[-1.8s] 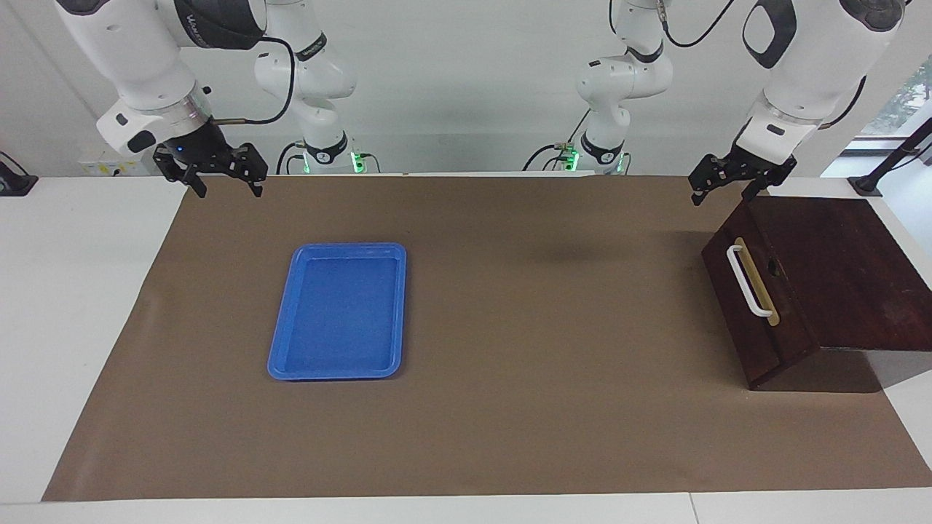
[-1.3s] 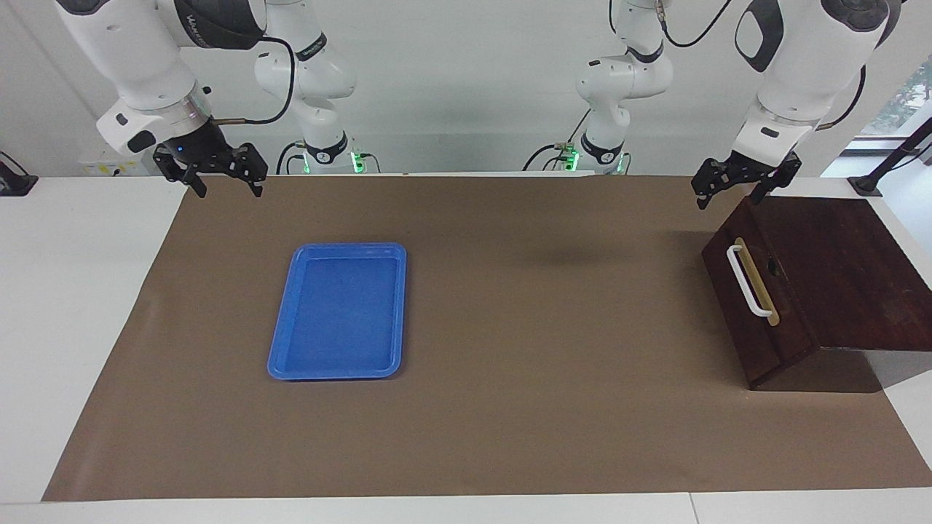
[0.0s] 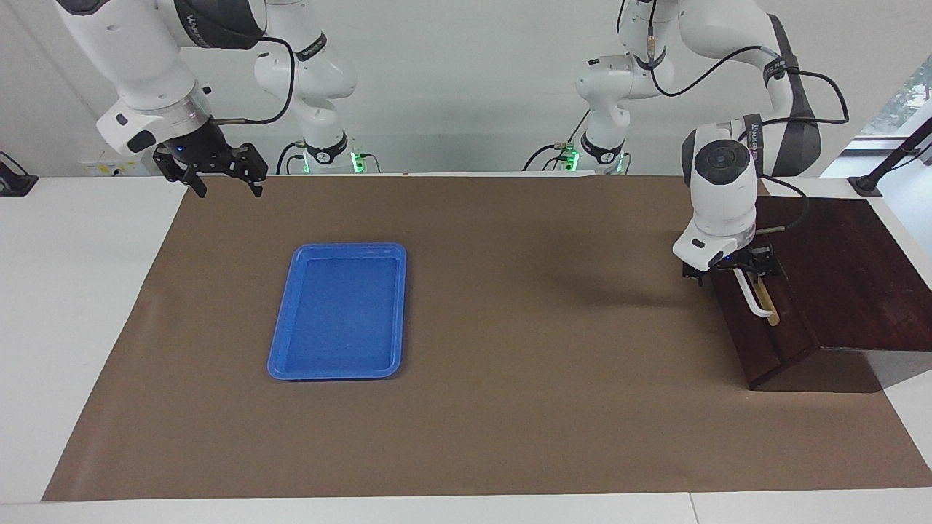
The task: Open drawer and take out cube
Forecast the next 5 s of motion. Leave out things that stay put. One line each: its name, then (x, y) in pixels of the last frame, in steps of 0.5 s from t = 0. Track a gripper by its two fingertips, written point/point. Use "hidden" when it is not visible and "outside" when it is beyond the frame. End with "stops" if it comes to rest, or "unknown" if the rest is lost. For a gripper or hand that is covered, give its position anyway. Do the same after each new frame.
yellow cube: hidden hidden hidden hidden hidden (757, 279) (742, 281) (736, 281) stops
wooden drawer with white handle: (795, 284) (795, 284) (795, 284) (795, 284) (790, 285) (770, 286) (745, 287) (739, 287) stops
robot's left gripper: (704, 283)/(754, 279) (707, 284)/(757, 280) (703, 288)/(752, 285) (703, 291)/(751, 288) (700, 293)/(748, 291) (676, 296)/(723, 295) (653, 296)/(700, 296) (646, 296)/(692, 297) (647, 286)/(696, 285) (663, 264)/(709, 250) (734, 266)/(755, 234)

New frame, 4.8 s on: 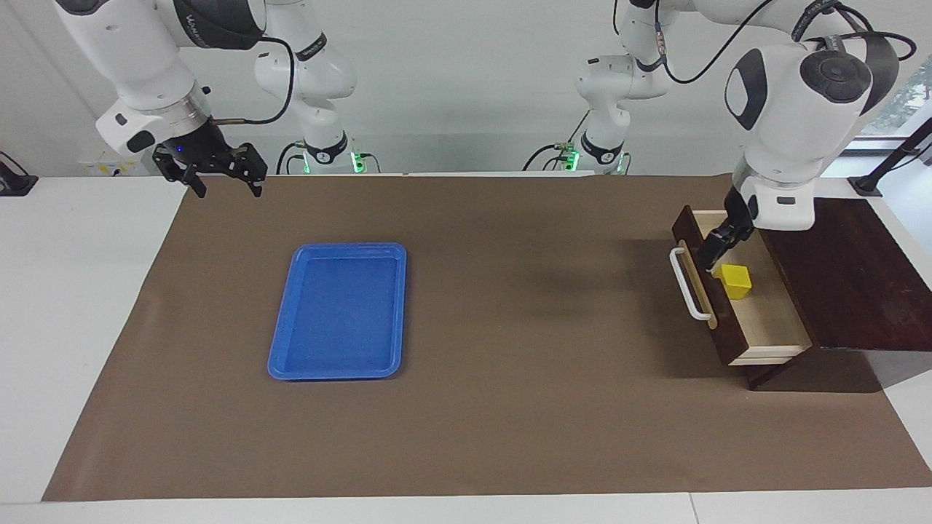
yellow cube: (734, 281) (734, 281) (734, 281) (734, 281) (734, 281) (733, 280) (736, 276) (743, 270) (729, 248) (620, 249) (556, 249)
robot's left gripper: (711, 265)/(742, 237) (769, 266)/(778, 231) (775, 286)/(765, 248) (761, 291)/(747, 252) (746, 289)/(734, 250) (742, 290)/(731, 252) (742, 286)/(734, 256) (751, 284)/(742, 262) (756, 256)/(744, 233) (635, 262)/(625, 239) (555, 256)/(548, 234)
robot's right gripper: (204, 193)/(256, 193) (206, 193)/(258, 193) (230, 192)/(274, 196) (270, 194)/(302, 207) (331, 213)/(352, 238) (393, 225)/(407, 257) (425, 218)/(437, 251) (428, 215)/(440, 249) (426, 216)/(437, 250) (424, 218)/(435, 251) (442, 222)/(451, 256)

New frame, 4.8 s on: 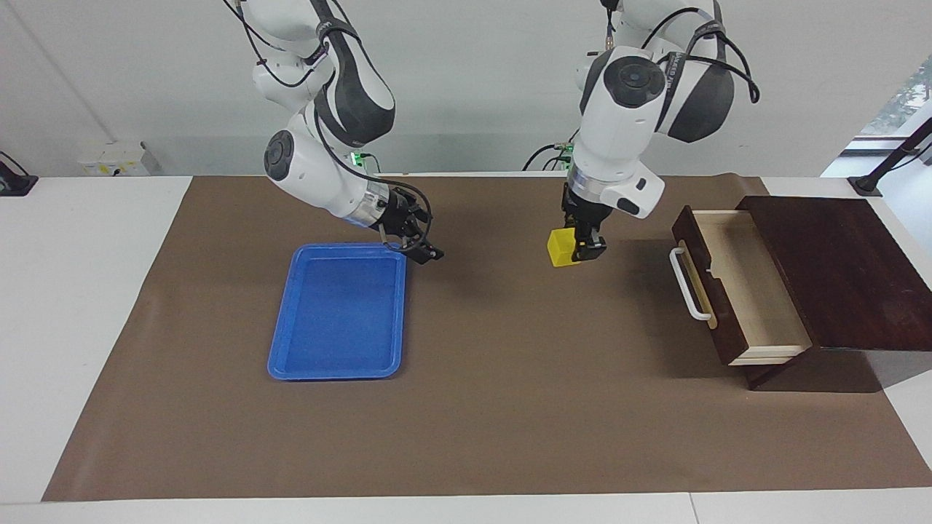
yellow cube: (564, 247) (545, 250) (534, 253) (534, 255) (534, 255) (534, 254) (534, 252) (534, 252) (534, 252) (528, 257) (460, 278)
robot's left gripper: (579, 259)/(571, 236) (546, 262)/(539, 239) (548, 266)/(540, 244) (549, 266)/(541, 244) (548, 267)/(541, 245) (548, 266)/(540, 244) (547, 264)/(540, 242) (546, 264)/(539, 242) (546, 264)/(539, 242) (550, 270)/(540, 232) (552, 270)/(543, 232)
robot's right gripper: (429, 221)/(439, 255) (470, 229)/(476, 265) (502, 246)/(506, 285) (516, 239)/(524, 277) (518, 238)/(526, 276) (522, 236)/(532, 272) (526, 244)/(533, 271) (526, 249)/(532, 270) (527, 249)/(532, 270) (527, 247)/(532, 269) (460, 275)/(461, 300)

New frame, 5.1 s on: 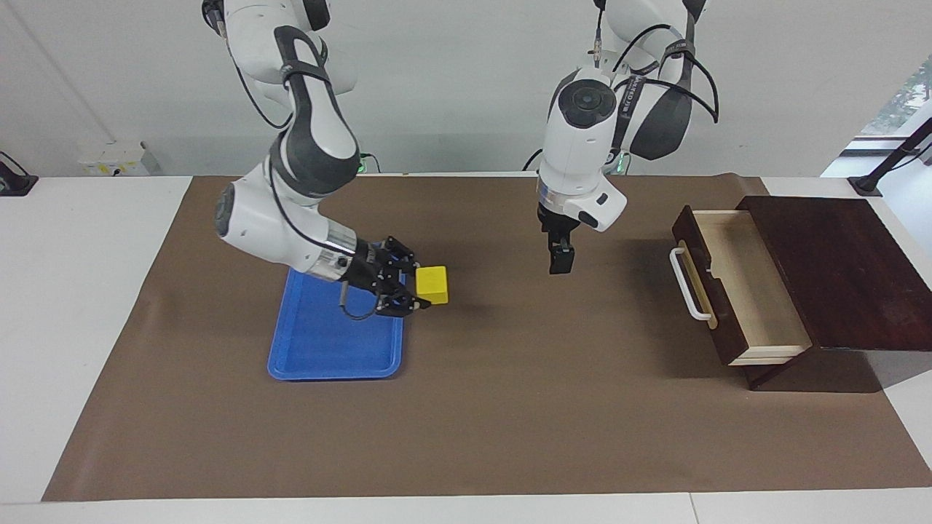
yellow cube: (431, 285) (361, 293) (345, 301) stops
wooden drawer with white handle: (737, 287) (737, 287) (737, 287) (737, 287) (754, 286) (781, 284) (791, 284) stops
robot's left gripper: (557, 272)/(548, 234) (638, 290)/(627, 251) (694, 285)/(683, 247) (709, 283)/(698, 246) (724, 284)/(714, 247) (765, 283)/(755, 245) (772, 282)/(762, 244) (752, 277)/(748, 239) (713, 242)/(735, 215) (702, 214)/(741, 203) (694, 210)/(737, 203)
robot's right gripper: (428, 280)/(428, 305) (360, 290)/(359, 312) (343, 299)/(343, 319) (338, 305)/(336, 324) (339, 302)/(338, 322) (340, 298)/(338, 323) (340, 287)/(338, 321) (279, 251)/(302, 273) (218, 230)/(265, 235) (196, 170)/(250, 166) (198, 176)/(251, 172)

